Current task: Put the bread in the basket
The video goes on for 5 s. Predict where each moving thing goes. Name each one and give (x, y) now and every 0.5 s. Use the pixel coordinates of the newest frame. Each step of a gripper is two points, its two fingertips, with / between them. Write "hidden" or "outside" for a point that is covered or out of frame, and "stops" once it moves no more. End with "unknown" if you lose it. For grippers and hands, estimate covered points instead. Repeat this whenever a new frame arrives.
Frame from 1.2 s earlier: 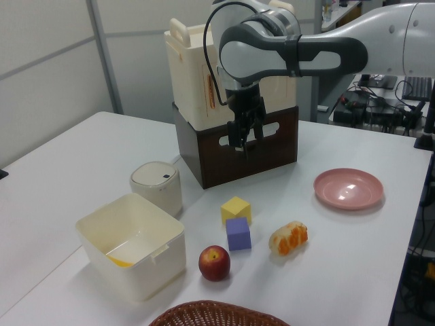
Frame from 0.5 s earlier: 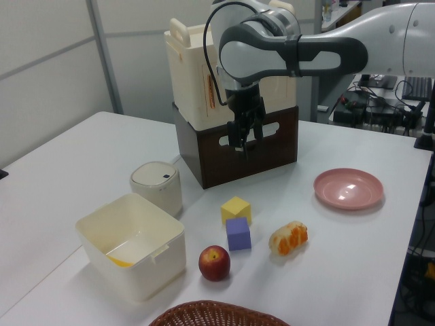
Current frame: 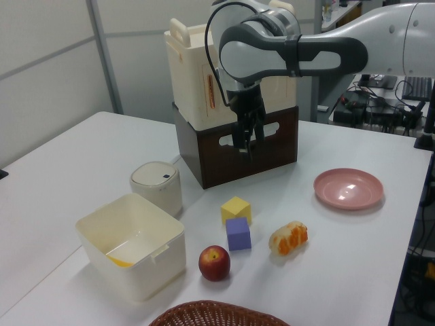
orange-topped bread roll: (288, 238) (288, 238) (288, 238) (288, 238) (288, 238) (288, 238) (288, 238) (288, 238) (288, 238) (288, 234) (278, 221)
gripper: (260, 140)/(248, 158) (265, 143)/(257, 161) (267, 143)/(259, 161) (268, 144)/(254, 163) (271, 148)/(267, 166) (275, 149)/(273, 167) (285, 160)/(290, 177) (295, 186)/(307, 203) (290, 212)/(301, 228) (290, 228)/(297, 238) (284, 212)/(286, 213)

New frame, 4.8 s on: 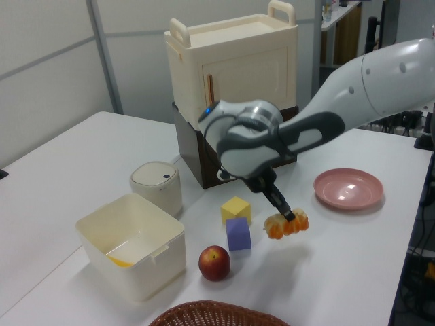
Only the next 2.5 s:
orange-topped bread roll: (286, 224) (263, 229) (242, 274) (249, 322) hidden hidden
gripper: (290, 218)/(292, 220) (269, 216)/(270, 217) (245, 261)/(246, 263) (236, 279)/(237, 291) (245, 205)/(243, 224) (255, 167)/(249, 186)

